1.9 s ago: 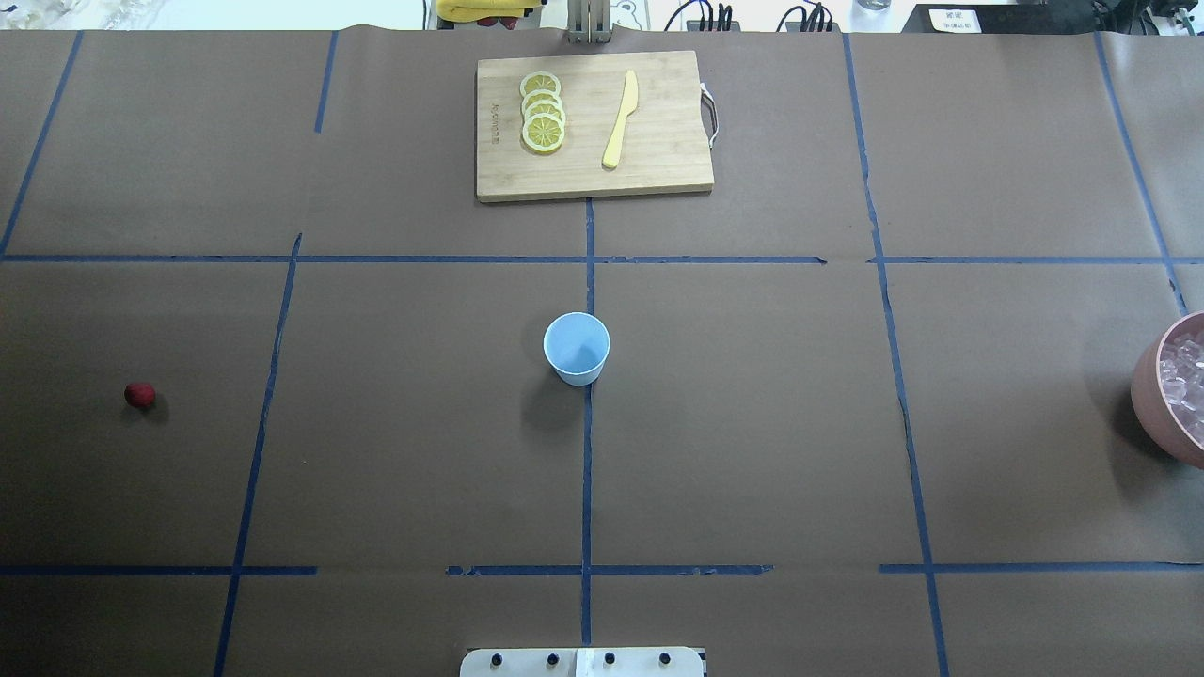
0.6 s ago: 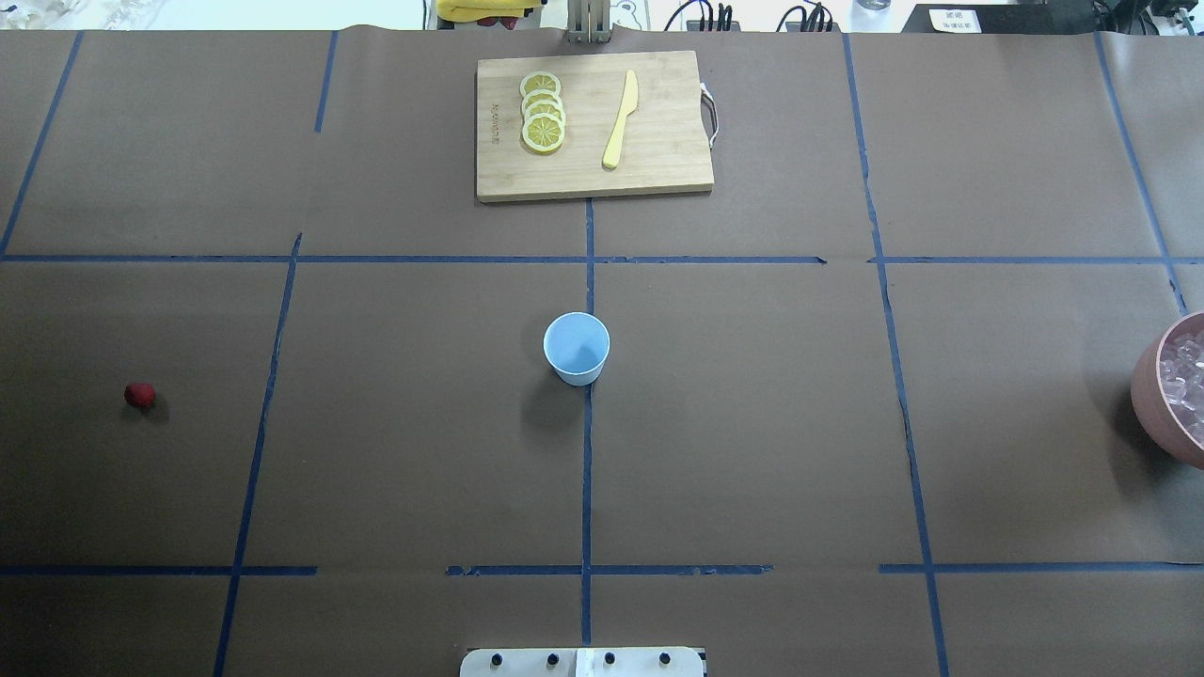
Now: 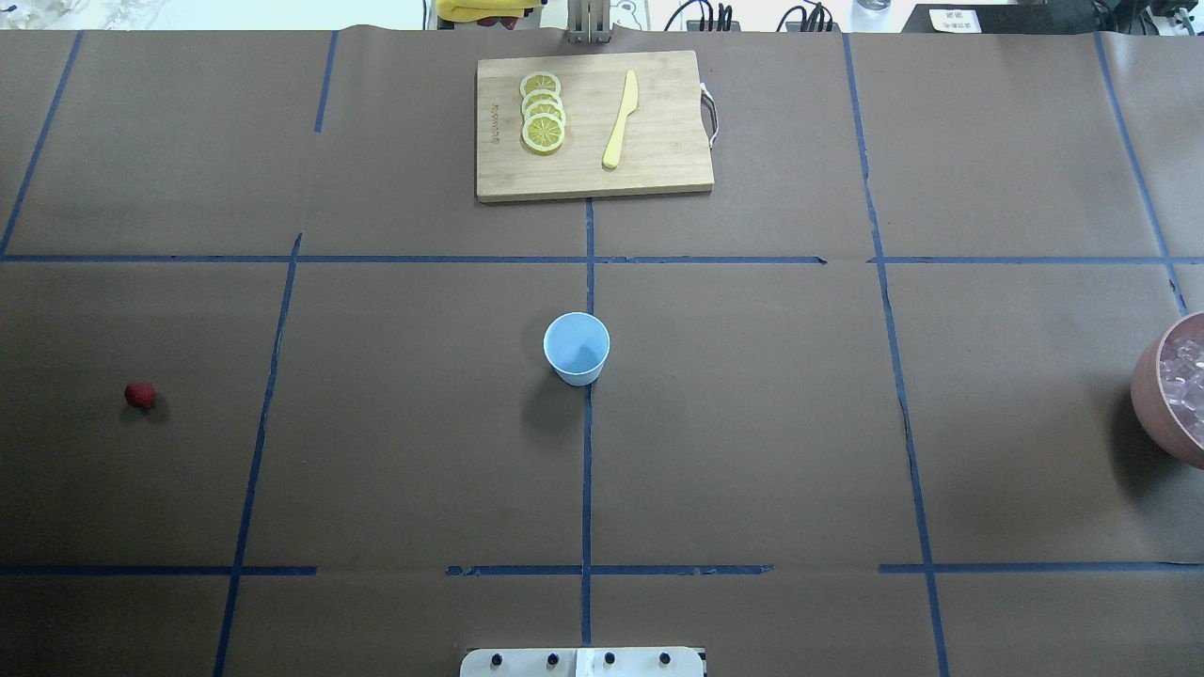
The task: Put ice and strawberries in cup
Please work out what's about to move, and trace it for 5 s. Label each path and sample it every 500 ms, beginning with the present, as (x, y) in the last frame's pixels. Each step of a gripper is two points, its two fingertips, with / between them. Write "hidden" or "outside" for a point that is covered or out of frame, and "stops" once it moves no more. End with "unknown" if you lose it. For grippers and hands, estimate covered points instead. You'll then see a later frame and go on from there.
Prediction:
robot's right gripper: outside outside outside outside (1199, 373)/outside (1201, 377)/outside (1202, 380)/outside (1200, 380)/outside (1201, 379)/outside outside outside

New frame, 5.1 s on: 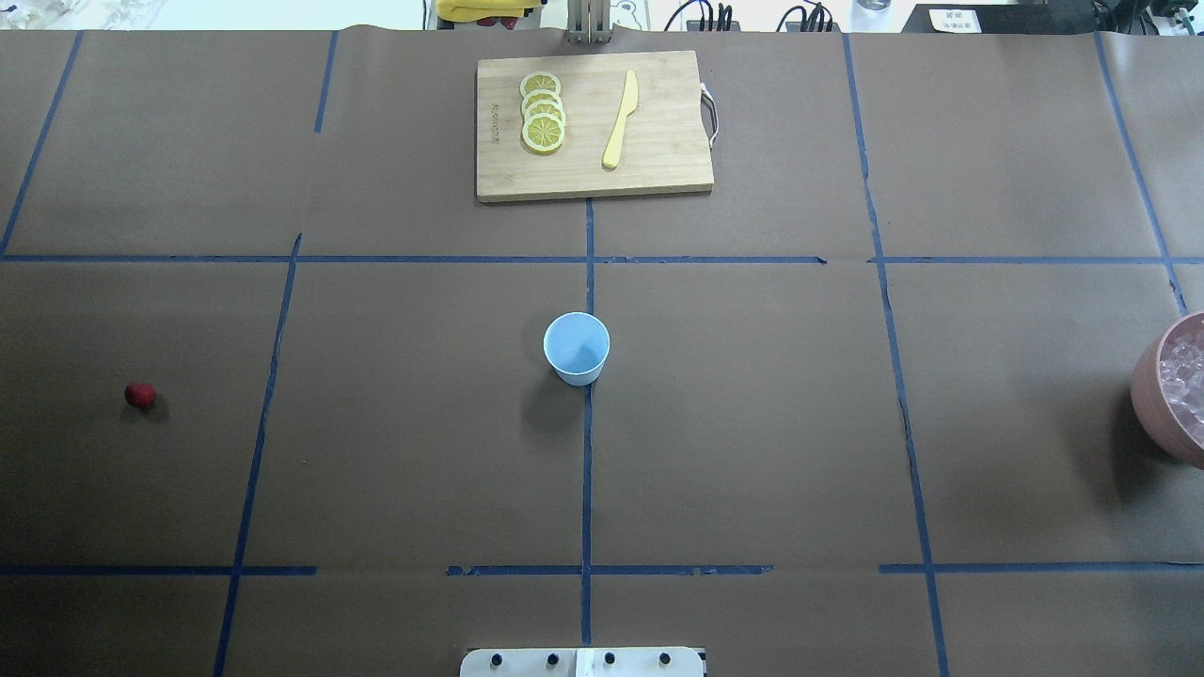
clear ice cube: hidden (1102, 228) (848, 266) (663, 319) (595, 342) (576, 349) (572, 354) stops
robot's right gripper: outside (1138, 250)/(1153, 244) (854, 262)/(872, 259) (636, 331)/(655, 331) (569, 347)/(587, 347) (566, 349)/(584, 348) (557, 349)/(595, 348) (532, 343)/(610, 341) (550, 326)/(630, 325) (723, 299)/(808, 287) (968, 304)/(1051, 274)

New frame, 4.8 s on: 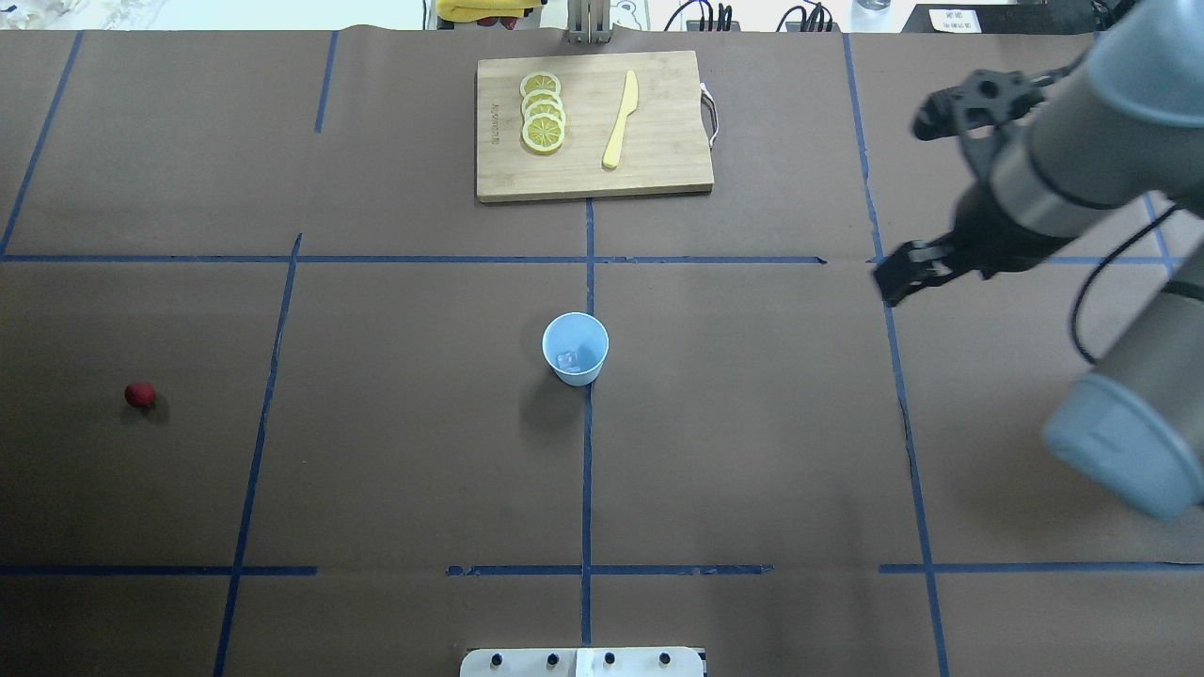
robot's right gripper: (886, 298)/(971, 274) (1115, 326)/(1192, 291) outside outside outside outside outside outside outside outside outside

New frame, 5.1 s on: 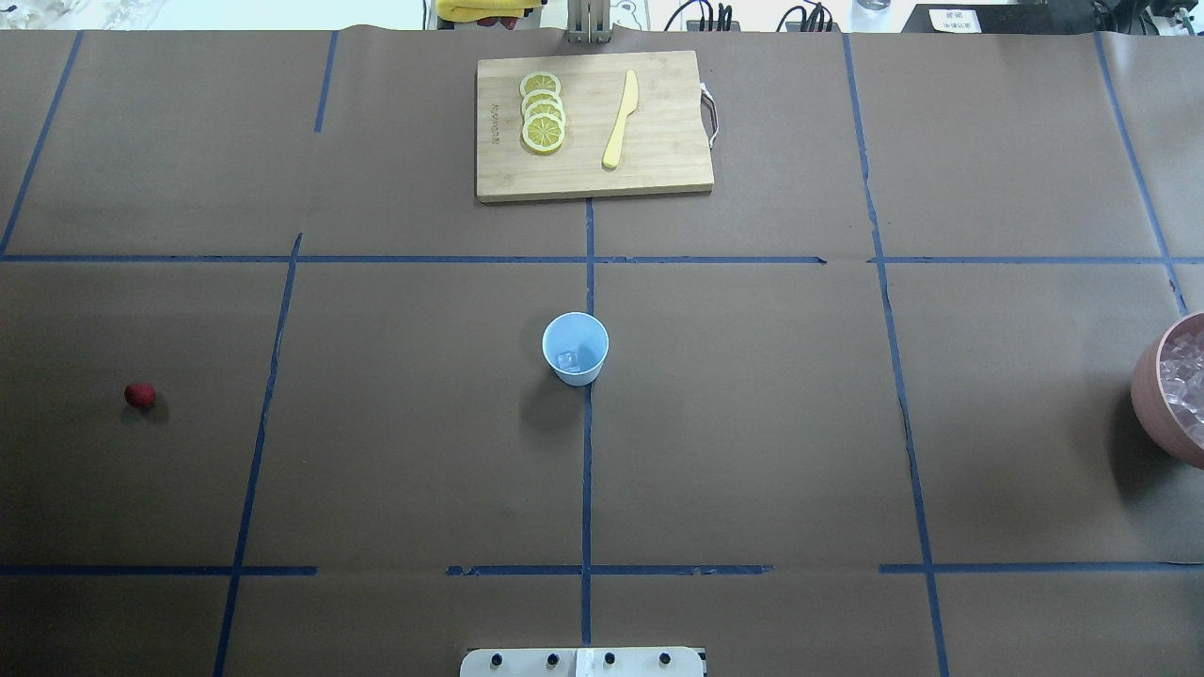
clear ice cube: hidden hidden hidden hidden hidden hidden hidden hidden hidden (1023, 278) (782, 289)
robot's right gripper: outside outside outside outside outside outside outside outside outside (1021, 278)/(1037, 272) (747, 296)/(766, 293)

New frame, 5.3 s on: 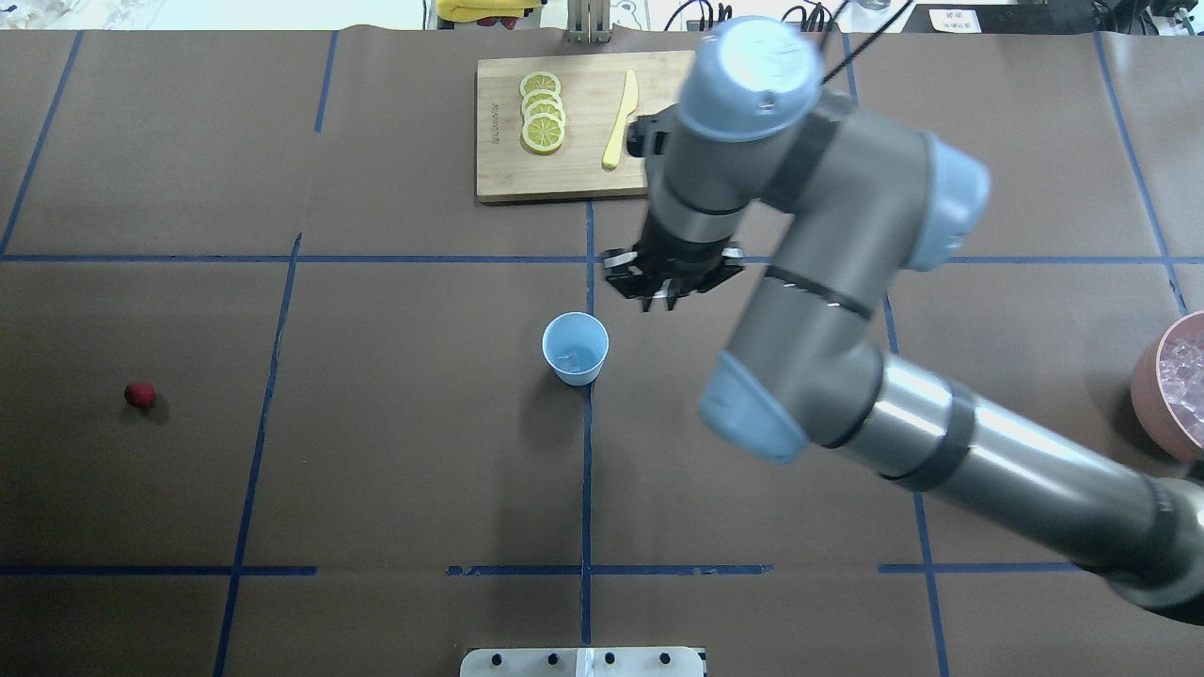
clear ice cube: (660, 295) (580, 328) (572, 334) (572, 337) (574, 343) (580, 353) stops
robot's right gripper: (653, 305)/(673, 304) (568, 333)/(587, 331) (553, 342)/(571, 339) (557, 343)/(575, 341) (557, 345)/(590, 341) (537, 341)/(608, 333) (535, 330)/(611, 322) (644, 315)/(724, 306) (855, 309)/(938, 285) (1057, 325)/(1135, 282) (1168, 352)/outside

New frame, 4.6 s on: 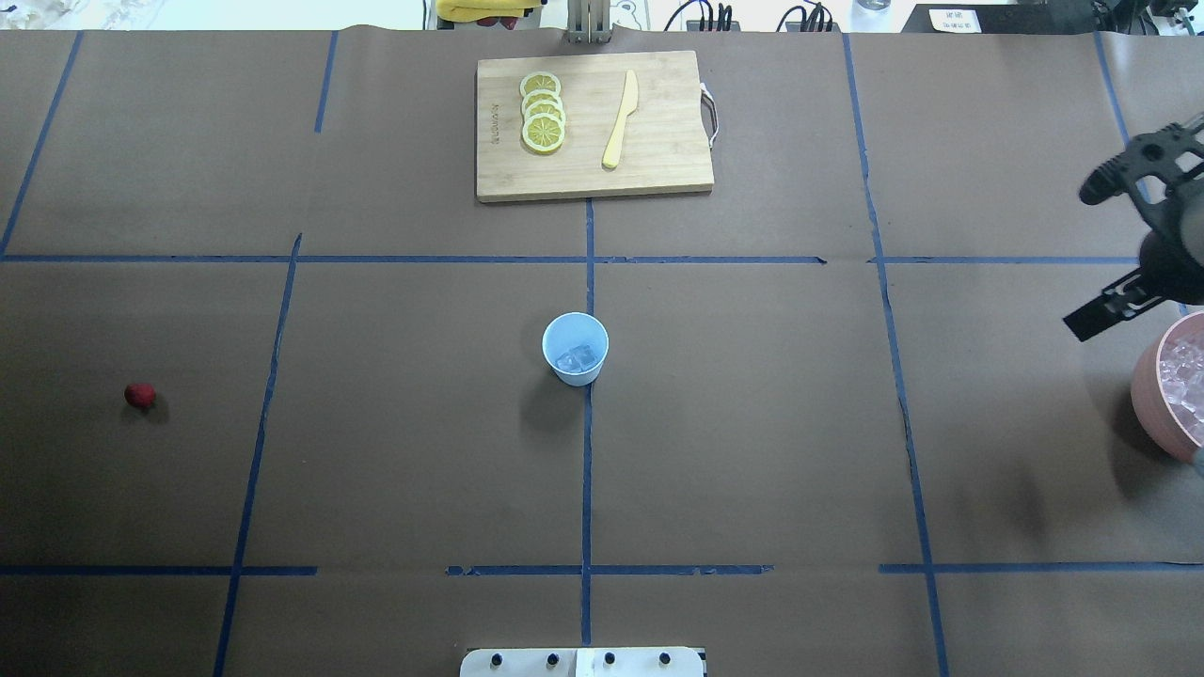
robot's right gripper: (1075, 328)/(1152, 284) (1176, 355)/outside outside outside outside outside outside outside outside outside outside

